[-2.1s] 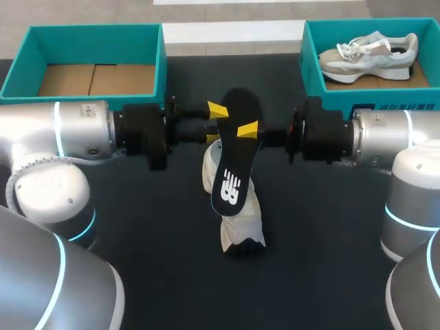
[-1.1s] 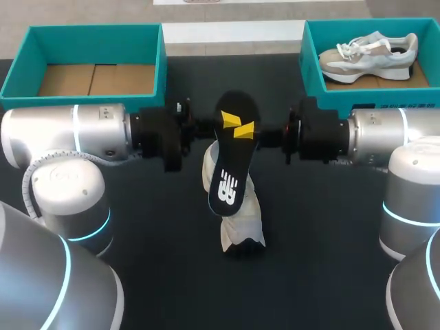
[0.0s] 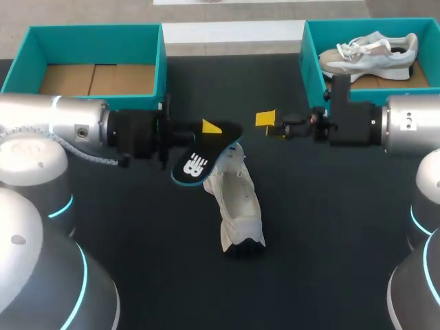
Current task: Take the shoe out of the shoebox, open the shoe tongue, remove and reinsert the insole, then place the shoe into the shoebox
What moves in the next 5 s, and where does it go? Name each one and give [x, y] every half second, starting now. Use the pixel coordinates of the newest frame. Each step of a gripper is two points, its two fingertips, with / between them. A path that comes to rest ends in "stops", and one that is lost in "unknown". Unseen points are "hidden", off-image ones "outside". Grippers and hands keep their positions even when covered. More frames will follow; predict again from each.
black insole with white logo: [208, 153] [202, 154] [202, 154] [202, 154] [202, 154] [202, 154] [202, 155] [203, 156] [206, 166] [210, 198] [222, 214]
robot's left gripper: [221, 136]/[221, 139] [216, 140]/[216, 143] [216, 140]/[216, 143] [216, 140]/[216, 143] [216, 140]/[216, 143] [216, 140]/[216, 143] [216, 140]/[216, 143] [216, 140]/[216, 143] [224, 148]/[224, 151] [227, 182]/[227, 185] [235, 199]/[235, 202]
robot's right gripper: [256, 124]/[266, 133] [252, 129]/[267, 121] [248, 131]/[261, 117] [251, 156]/[253, 124] [261, 161]/[248, 121] [270, 164]/[260, 124] [277, 186]/[268, 147] [275, 188]/[267, 151] stops

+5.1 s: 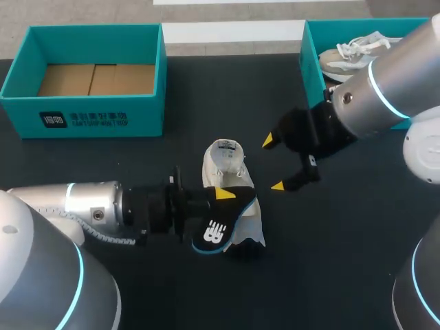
black insole with white logo: [224, 217] [224, 218] [222, 220] [221, 222] [229, 221] [233, 218] [231, 216] [231, 211] [234, 204] [237, 200] [238, 201]
robot's left gripper: [234, 200]/[235, 203] [234, 199]/[234, 202] [233, 205]/[233, 208] [229, 208]/[229, 211] [235, 208]/[235, 211] [241, 206]/[242, 209] [236, 211]/[236, 213] [234, 204]/[235, 207] [236, 196]/[236, 198] [240, 189]/[241, 195] [236, 188]/[237, 199]
robot's right gripper: [274, 189]/[267, 152] [275, 189]/[267, 152] [275, 196]/[268, 159] [272, 199]/[264, 164] stops

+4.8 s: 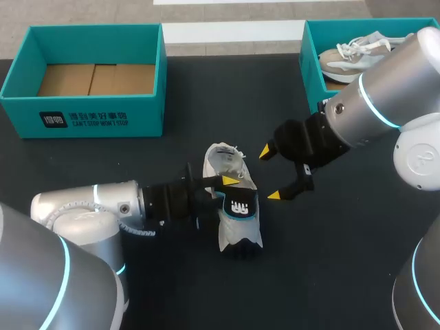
black insole with white logo: [237, 200] [238, 202] [238, 198] [237, 190] stops
robot's left gripper: [238, 186]/[240, 197] [232, 190]/[233, 201] [234, 202]/[234, 204] [234, 193]/[234, 195] [235, 187]/[237, 202] [237, 205]/[237, 208] [234, 199]/[234, 201] [239, 195]/[239, 206] [238, 209]/[238, 212] [240, 201]/[240, 203] [239, 194]/[240, 209]

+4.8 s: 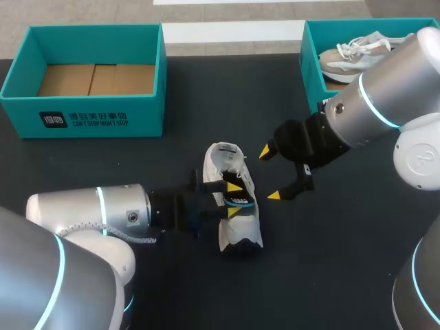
robot's left gripper: [240, 193]/[240, 207] [239, 209]/[239, 213] [240, 207]/[240, 209] [238, 187]/[239, 215] [232, 169]/[228, 202] [234, 149]/[221, 178] [242, 145]/[212, 175] [245, 147]/[210, 171] [244, 154]/[213, 169] [235, 170]/[233, 171] [236, 179]/[235, 179]
robot's right gripper: [271, 199]/[263, 164] [271, 199]/[263, 164] [271, 199]/[263, 164] [271, 199]/[263, 164] [271, 199]/[263, 164] [285, 191]/[277, 156] [311, 161]/[299, 125] [337, 131]/[323, 96] stops

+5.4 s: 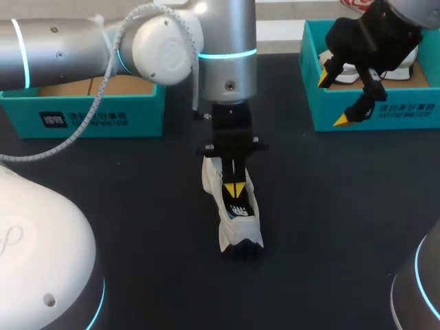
robot's left gripper: [235, 197]/[234, 197] [237, 206]/[237, 206] [237, 214]/[236, 214] [240, 218]/[239, 219] [243, 223]/[243, 223] [240, 202]/[239, 202] [240, 189]/[228, 192] [250, 184]/[215, 193] [250, 173]/[214, 181] [244, 154]/[212, 159] [235, 155]/[219, 157]

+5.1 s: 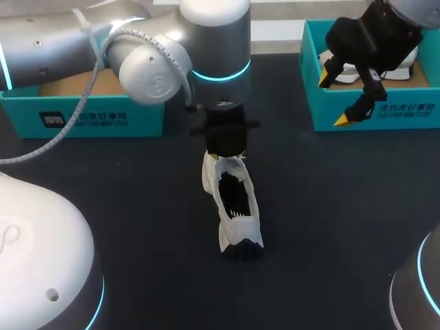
robot's left gripper: [235, 157]/[218, 159] [241, 171]/[225, 173] [240, 172]/[224, 175] [236, 177]/[227, 178] [234, 183]/[229, 183] [234, 189]/[228, 190] [234, 181]/[210, 190] [236, 177]/[200, 192] [223, 186]/[198, 214] [213, 184]/[207, 218] [229, 200]/[232, 236]

